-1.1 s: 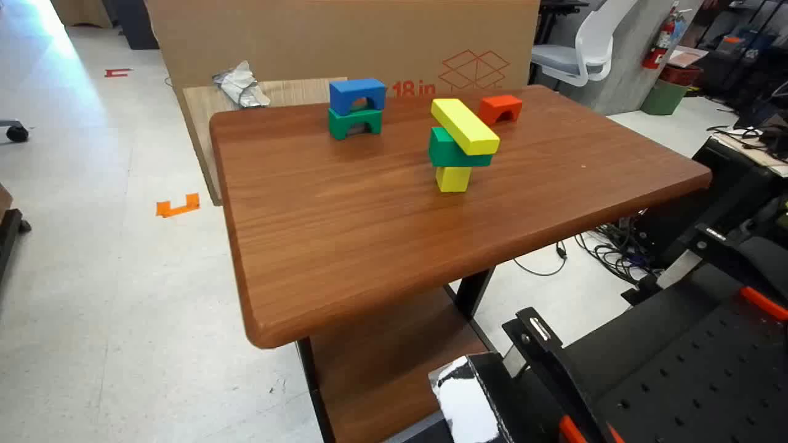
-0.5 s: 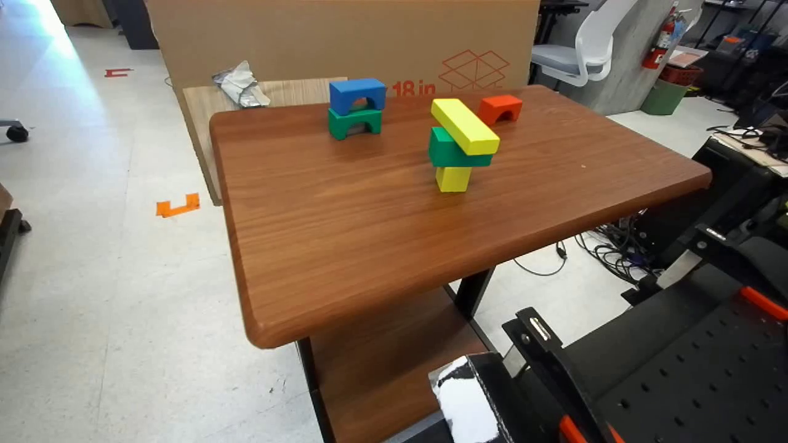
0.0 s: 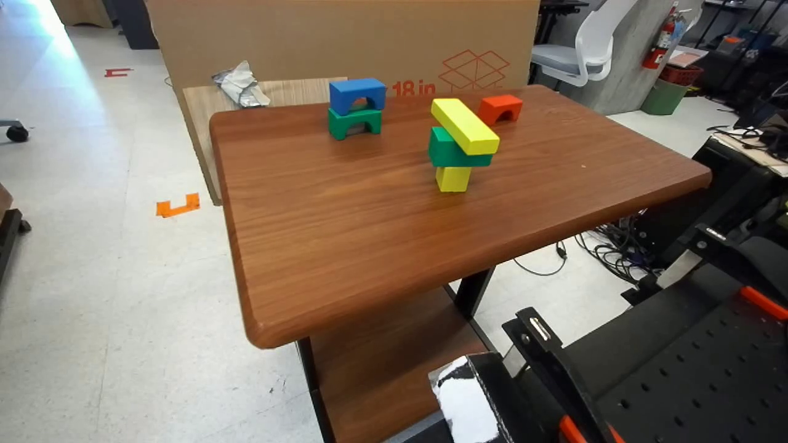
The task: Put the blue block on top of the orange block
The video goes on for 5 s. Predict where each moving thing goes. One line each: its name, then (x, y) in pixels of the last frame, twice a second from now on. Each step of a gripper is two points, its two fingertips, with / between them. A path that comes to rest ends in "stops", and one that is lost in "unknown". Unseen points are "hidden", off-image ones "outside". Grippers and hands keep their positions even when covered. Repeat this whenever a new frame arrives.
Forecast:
blue arch block: (357, 96) (357, 96) (357, 96) (357, 96) (357, 96) (357, 96) (357, 96) (357, 96) (357, 96) (358, 94) (369, 74)
gripper: outside outside outside outside (424, 15)/(352, 16) (414, 54)/(348, 60) (398, 69)/(333, 77) (402, 79)/(339, 88) (399, 86)/(337, 97) (388, 91)/(346, 100) (382, 78)/(339, 87)

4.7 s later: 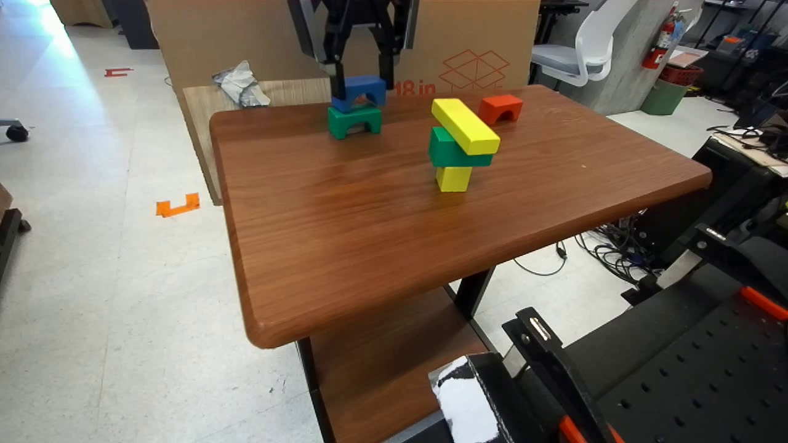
blue arch block: (358, 92) (378, 59) (460, 52) (517, 57) (530, 72) (521, 82) (506, 87) (497, 85) (498, 87) (501, 90) (507, 90)
gripper: (385, 89)/(343, 98) (404, 55)/(362, 63) (494, 39)/(455, 47) (546, 55)/(512, 62) (556, 69)/(524, 75) (545, 83)/(514, 89) (528, 86)/(498, 92) (518, 83)/(489, 90) (520, 85)/(491, 91) (522, 87)/(493, 94) (529, 88)/(500, 94)

